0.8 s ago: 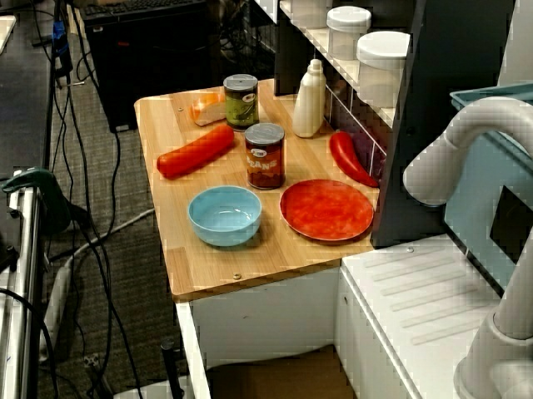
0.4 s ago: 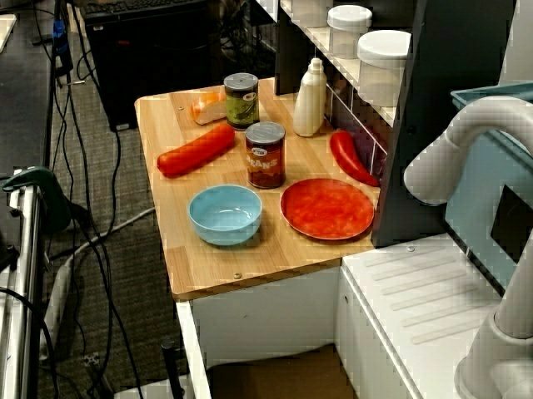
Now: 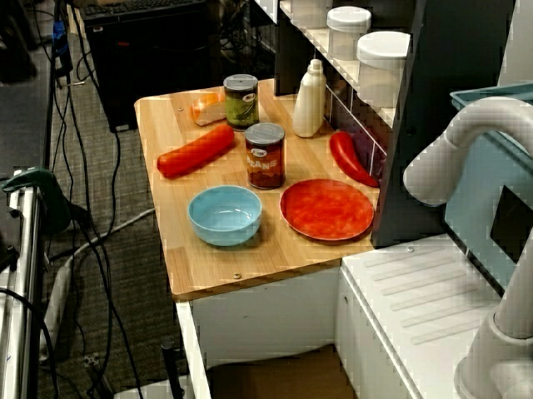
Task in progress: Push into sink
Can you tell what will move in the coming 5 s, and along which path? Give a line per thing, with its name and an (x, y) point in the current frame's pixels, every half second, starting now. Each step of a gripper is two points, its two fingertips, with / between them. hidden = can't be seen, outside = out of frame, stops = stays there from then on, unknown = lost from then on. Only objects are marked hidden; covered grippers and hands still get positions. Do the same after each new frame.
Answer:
black robot gripper: (20, 80)/(2, 60) (90, 96)/(69, 74) (160, 113)/(137, 88) (190, 122)/(165, 96) (197, 142)/(171, 117) (199, 156)/(175, 130) (202, 160)/(177, 134) (206, 165)/(182, 138) (216, 170)/(192, 144) (218, 174)/(195, 147) (220, 178)/(198, 150)

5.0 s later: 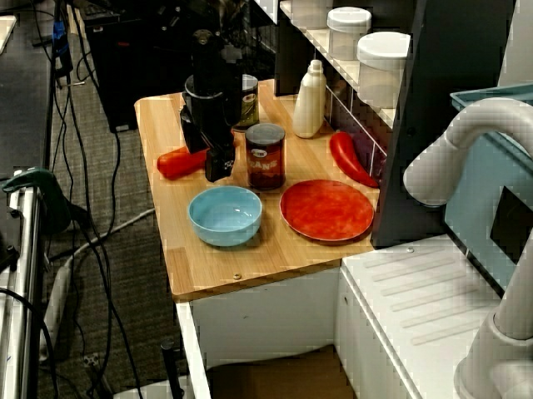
light blue bowl: (225, 216) (228, 238) (251, 279) (279, 326) (307, 372) stops
black robot gripper: (220, 178)/(198, 150) (230, 204)/(207, 181) (226, 217)/(203, 191) (218, 226)/(196, 197) (210, 235)/(189, 202) stops

